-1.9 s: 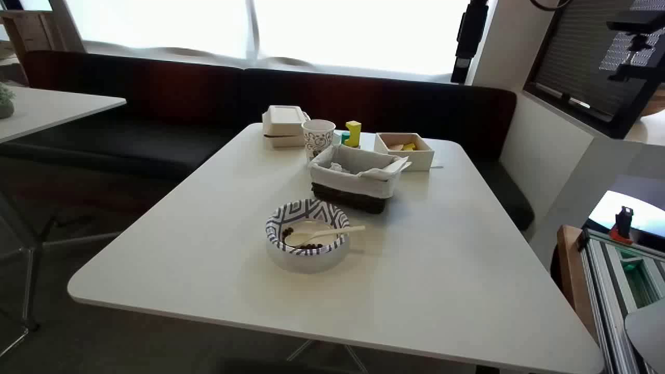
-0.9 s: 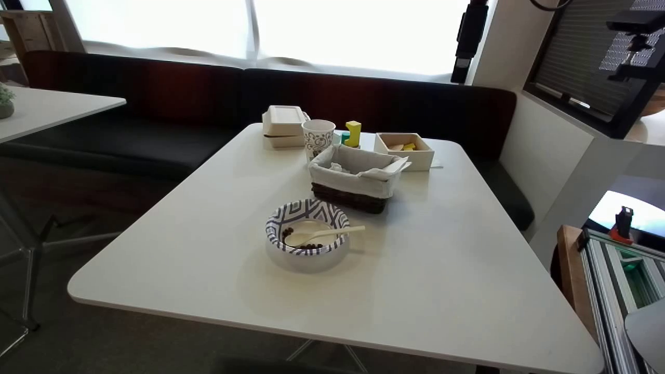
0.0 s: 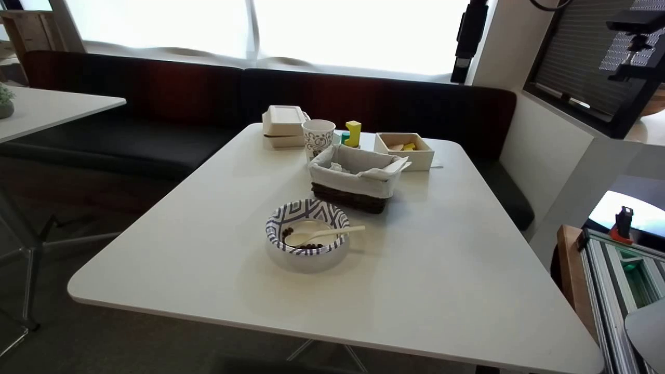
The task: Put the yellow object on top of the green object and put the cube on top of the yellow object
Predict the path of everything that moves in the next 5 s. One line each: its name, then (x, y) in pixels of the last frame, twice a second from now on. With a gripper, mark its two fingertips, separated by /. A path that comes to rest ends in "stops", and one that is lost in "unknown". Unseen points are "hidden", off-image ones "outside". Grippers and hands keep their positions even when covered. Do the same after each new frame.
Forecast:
gripper: (459, 71)/(458, 82) (439, 73)/(433, 84) (423, 74)/(413, 87) (423, 73)/(412, 85) (408, 78)/(392, 90) (382, 93)/(361, 102) (369, 102)/(348, 109) (365, 116)/(348, 122) (362, 121)/(349, 126) (362, 123)/(349, 128) (357, 126)/(349, 128)

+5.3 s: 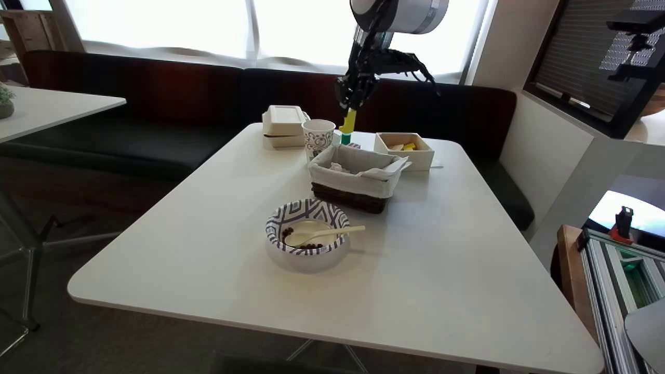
gripper: (353, 114)/(344, 116) (353, 93)/(344, 94) (358, 101)/(348, 102) (356, 111)/(347, 112) (356, 113)/(346, 115) (354, 114)/(345, 116) (353, 116)/(344, 117) (358, 115)/(340, 118) (371, 113)/(345, 119) (378, 117)/(354, 124) (375, 128)/(355, 136)

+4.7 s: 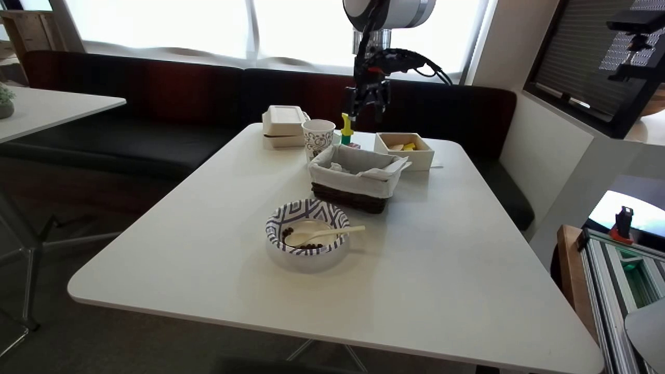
small white cube: (353, 151) (353, 151) (353, 151) (353, 151) (353, 151) (353, 145) (356, 118) (350, 95) (348, 96) (346, 100) (345, 103)
gripper: (378, 121)/(356, 129) (375, 127)/(355, 136) (364, 131)/(346, 140) (364, 138)/(348, 146) (358, 149)/(351, 153) (356, 144)/(350, 148) (363, 116)/(354, 118) (357, 94)/(346, 94) (358, 94)/(347, 94) (353, 99)/(343, 100) (352, 103)/(342, 104)

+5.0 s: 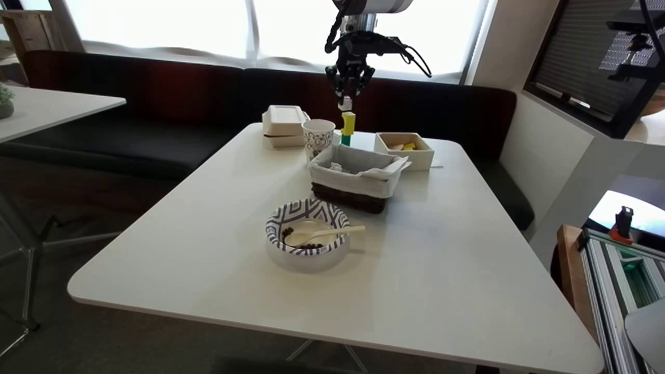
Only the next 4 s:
gripper: (352, 103)/(342, 104) (358, 101)/(348, 103) (357, 103)/(348, 104) (357, 104)/(347, 105) (357, 106)/(347, 107) (358, 106)/(348, 108) (362, 105)/(343, 107) (365, 92)/(338, 94) (380, 64)/(354, 65)

